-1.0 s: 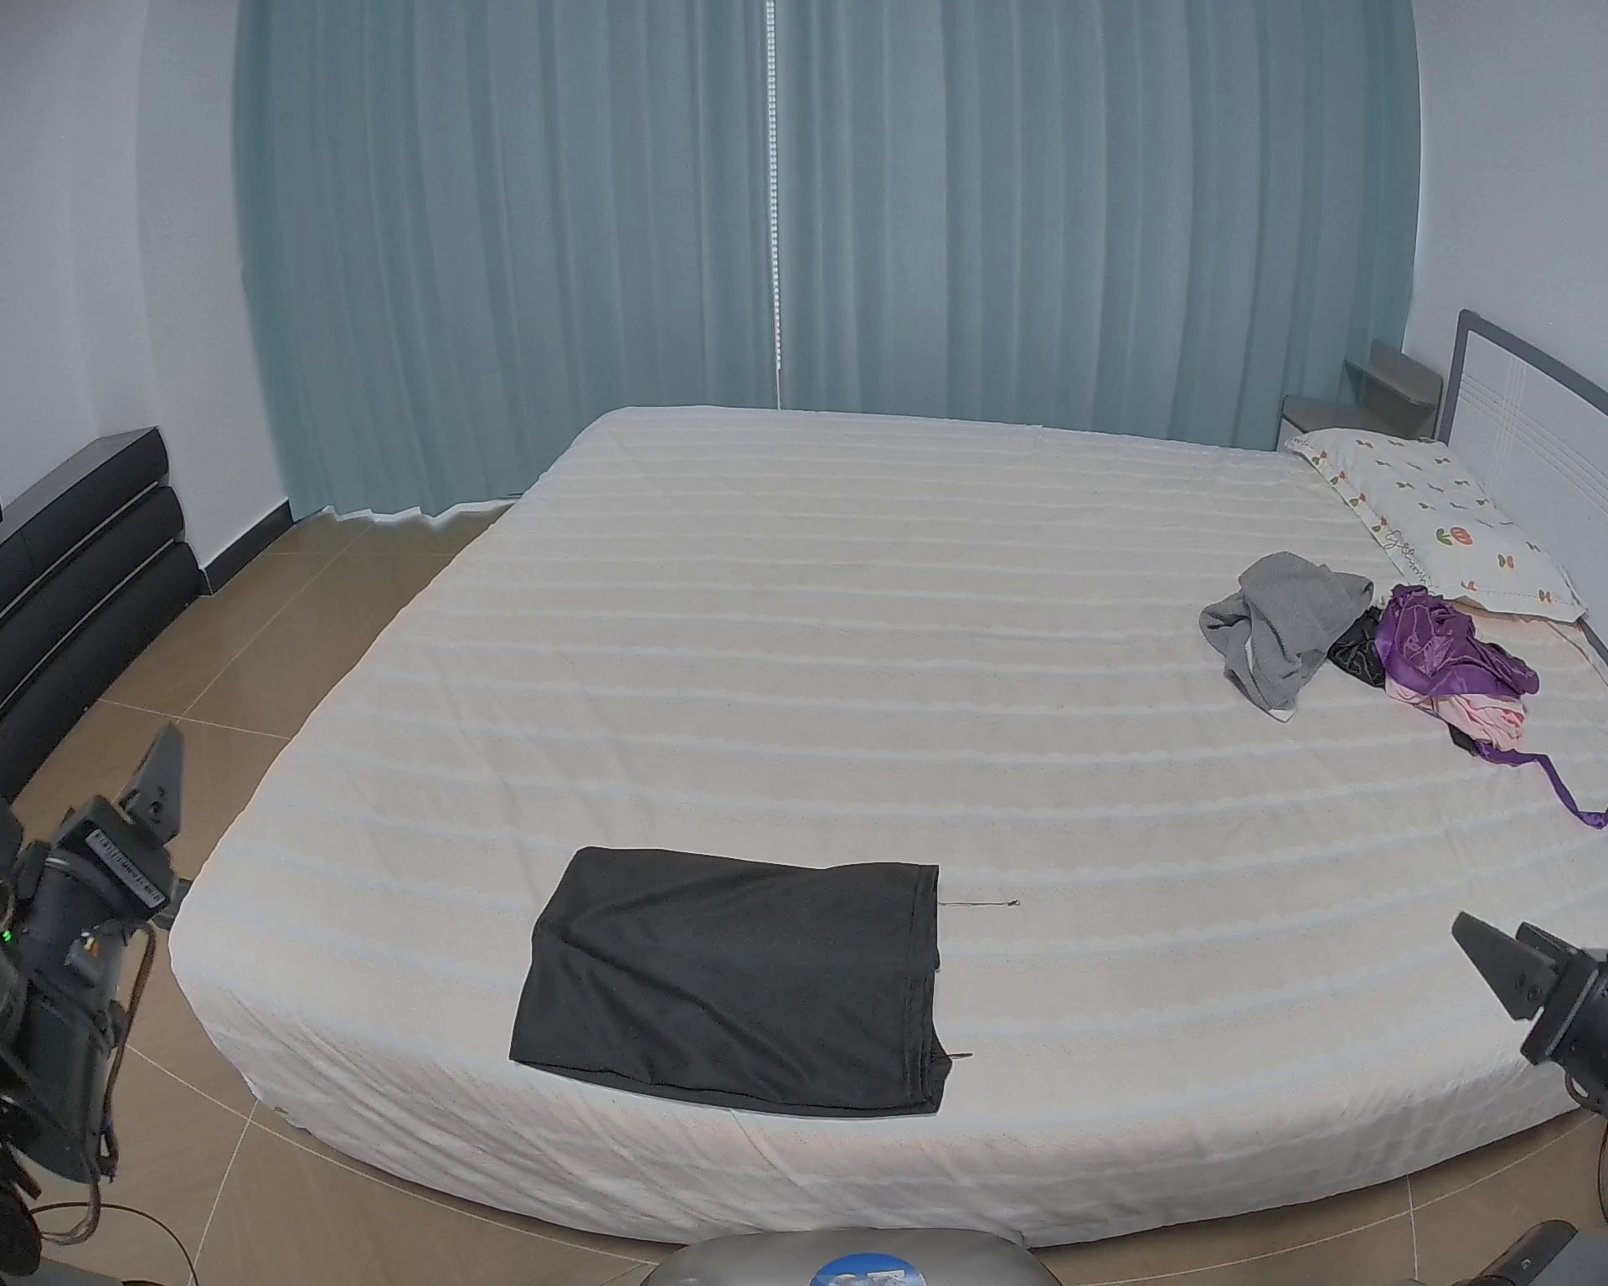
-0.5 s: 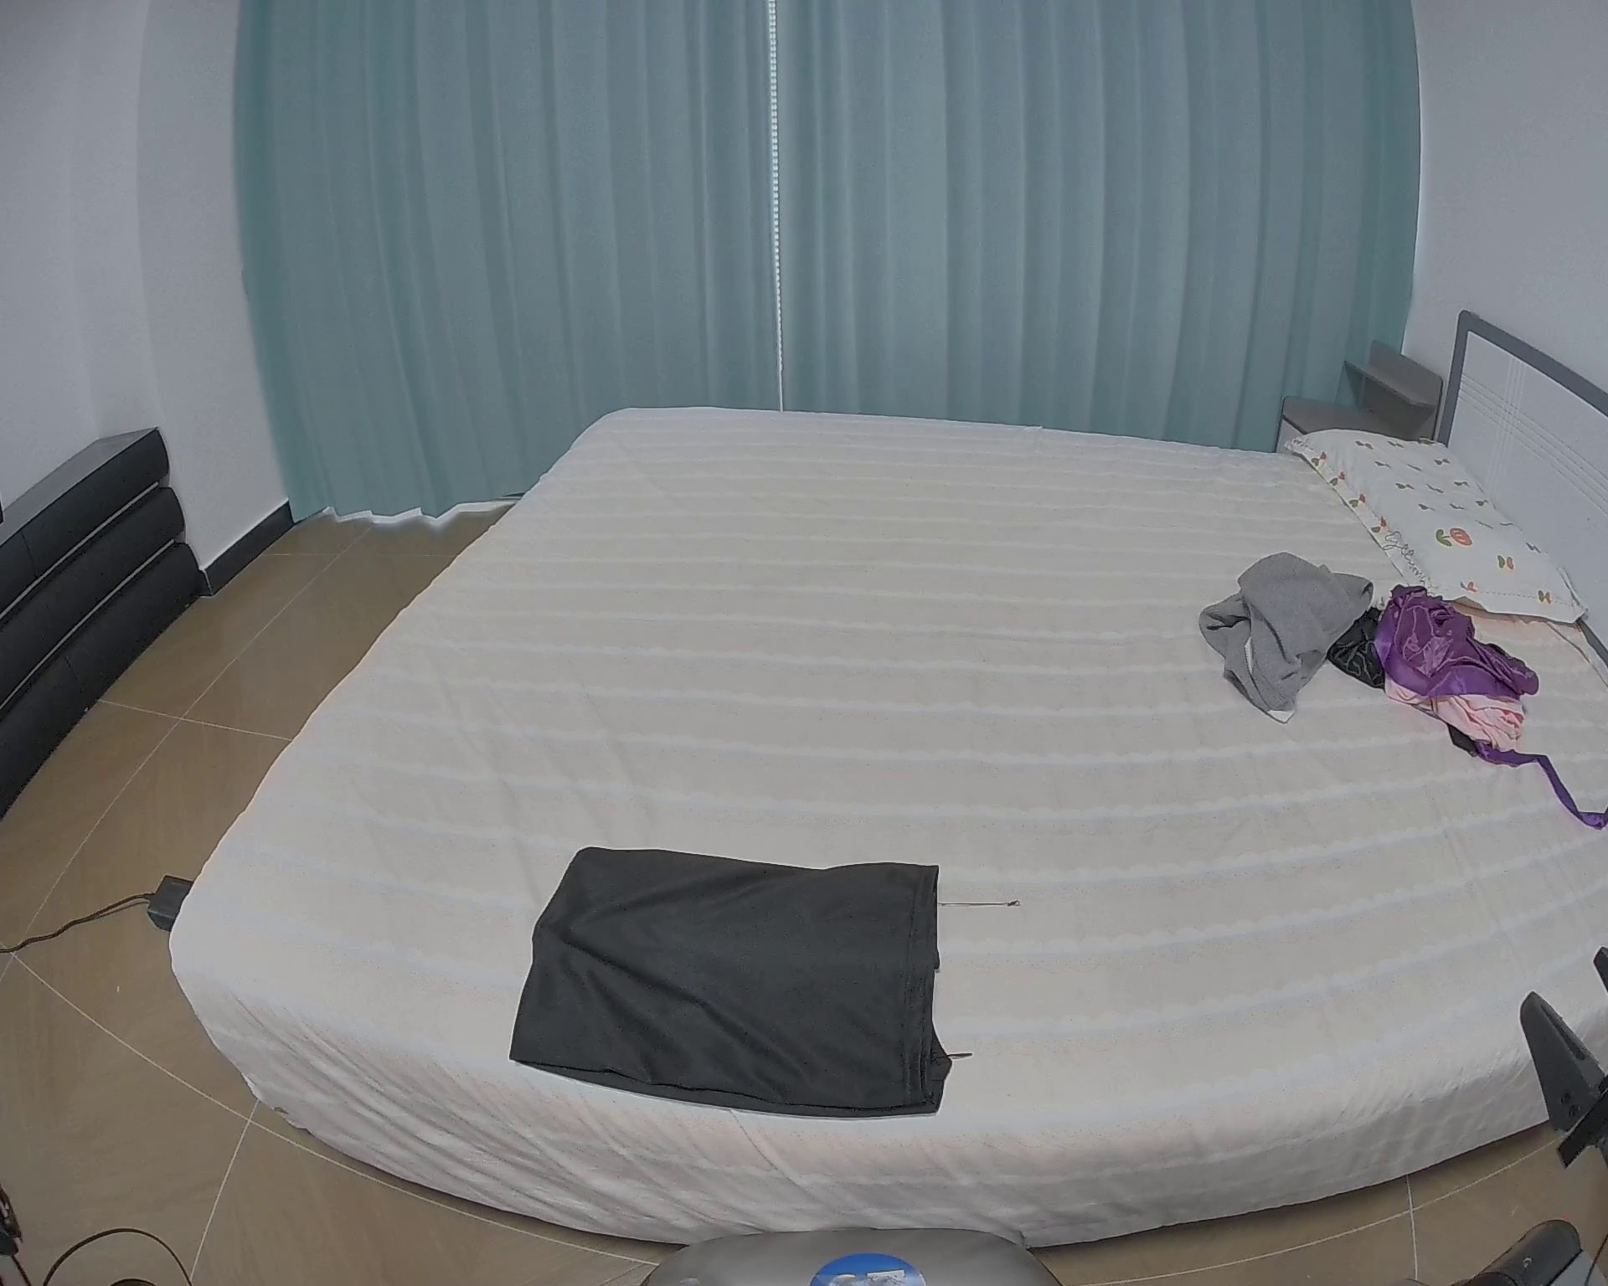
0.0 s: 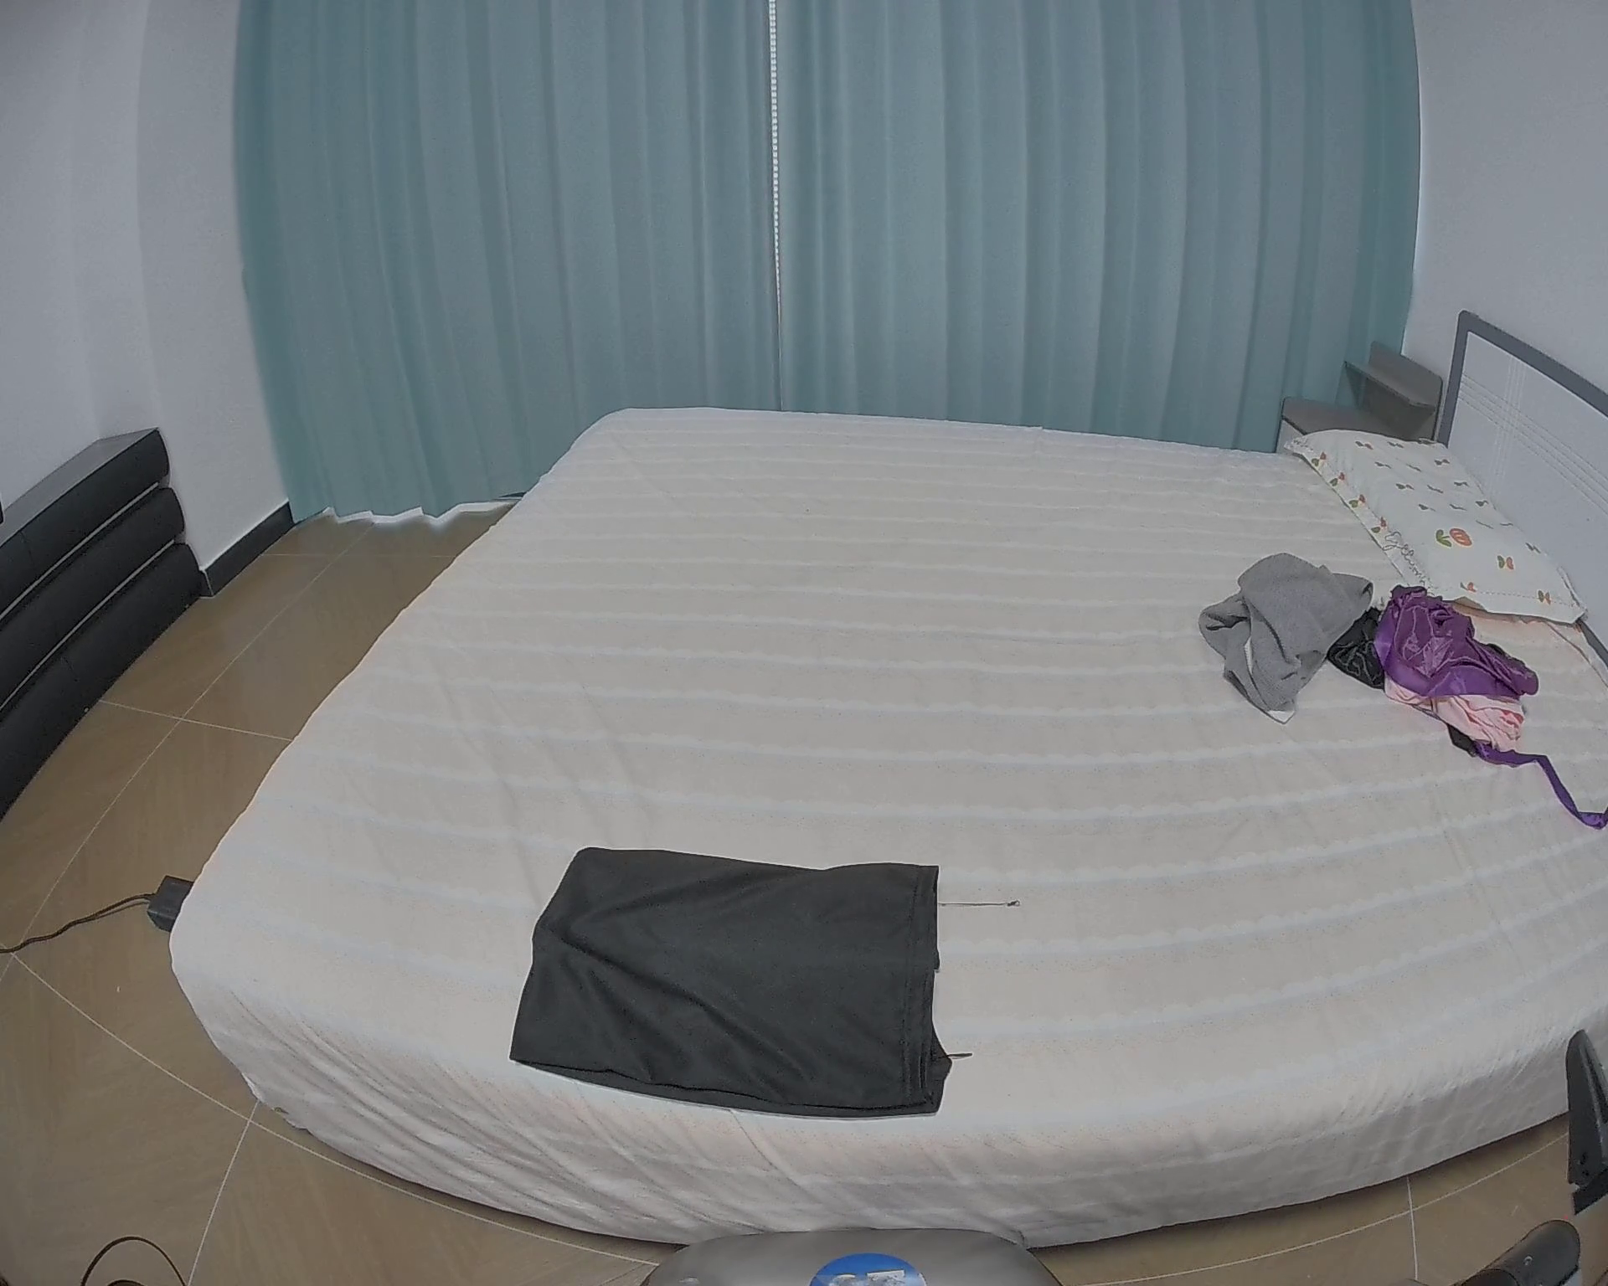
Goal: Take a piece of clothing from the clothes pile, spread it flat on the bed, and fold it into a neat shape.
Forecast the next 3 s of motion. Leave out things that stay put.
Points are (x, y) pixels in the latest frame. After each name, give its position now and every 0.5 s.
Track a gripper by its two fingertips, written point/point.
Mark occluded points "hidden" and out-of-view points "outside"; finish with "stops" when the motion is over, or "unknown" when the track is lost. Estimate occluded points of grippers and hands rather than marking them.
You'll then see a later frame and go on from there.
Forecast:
robot's left gripper: outside outside outside/(14, 975) (23, 1039)/(127, 1067) (72, 1074)/(183, 1115) stops
robot's right gripper: (1576, 1029)/outside outside (1536, 1053)/outside (1505, 1086)/(1593, 1028) stops

